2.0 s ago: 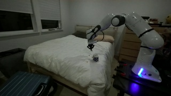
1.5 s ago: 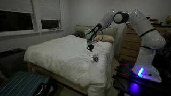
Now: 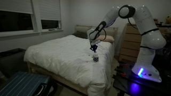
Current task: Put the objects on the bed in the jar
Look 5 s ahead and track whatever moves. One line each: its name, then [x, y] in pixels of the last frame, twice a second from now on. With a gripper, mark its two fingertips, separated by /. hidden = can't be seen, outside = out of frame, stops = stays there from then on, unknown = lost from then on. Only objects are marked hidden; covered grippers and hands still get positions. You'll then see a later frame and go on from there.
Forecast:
gripper: [95, 52]/[95, 52] [96, 52]/[95, 53] [94, 51]/[94, 51] [96, 50]/[94, 50] [96, 51]/[92, 52] [95, 53]/[91, 54] [94, 54]/[90, 55] [95, 56]/[90, 57] [95, 57]/[91, 58] [93, 57]/[92, 57] [92, 56]/[92, 56]

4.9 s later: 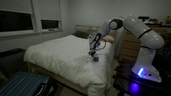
small dark candy: [92, 57] [93, 52] [93, 52] [94, 53] [94, 53] [94, 54] [95, 54] hidden hidden hidden hidden
gripper: [92, 57]/[92, 57] [93, 52]/[92, 52] [94, 50]/[94, 50] [94, 52]/[94, 52] [94, 53]/[94, 53] [94, 54]/[94, 54] [95, 54]/[95, 54] [95, 54]/[95, 54] [95, 54]/[95, 54] [96, 50]/[96, 50] [98, 50]/[98, 50]

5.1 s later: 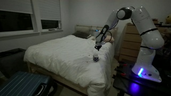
gripper: [98, 51]/[98, 51] [100, 51]/[98, 52] [99, 49]/[95, 51] [96, 52]/[92, 53] [95, 54]/[91, 55] [96, 55]/[92, 56] [95, 55]/[94, 56] [94, 55]/[94, 55] [93, 54]/[93, 54] [91, 51]/[91, 51] [92, 51]/[92, 51]

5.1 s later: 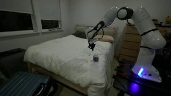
gripper: [93, 51]/[93, 51] [95, 52]/[95, 52] [95, 54]/[95, 54] [96, 54]/[95, 55] [95, 55]/[95, 55] [95, 54]/[95, 54] [93, 50]/[93, 50] [93, 49]/[93, 49] [94, 50]/[90, 51] [94, 51]/[89, 51] [92, 52]/[87, 51]

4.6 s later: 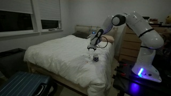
gripper: [94, 51]/[89, 51] [91, 53]/[87, 52] [90, 55]/[85, 54] [91, 56]/[86, 55] [91, 56]/[87, 55] [89, 56]/[88, 56] [89, 55]/[88, 55] [89, 53]/[89, 53] [91, 54]/[89, 53] stops

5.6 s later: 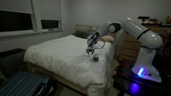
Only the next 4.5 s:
small brown candy: [89, 55] [89, 55] [89, 55] [91, 53] [92, 50] [95, 49] [96, 51] [96, 53] [96, 54] hidden
gripper: [92, 55]/[89, 55] [91, 55]/[88, 55] [90, 55]/[89, 55] [90, 54]/[90, 54] [92, 50]/[92, 50] [95, 49]/[95, 49] [96, 52]/[95, 52] [96, 53]/[96, 53] [95, 54]/[95, 54] [95, 54]/[94, 55]

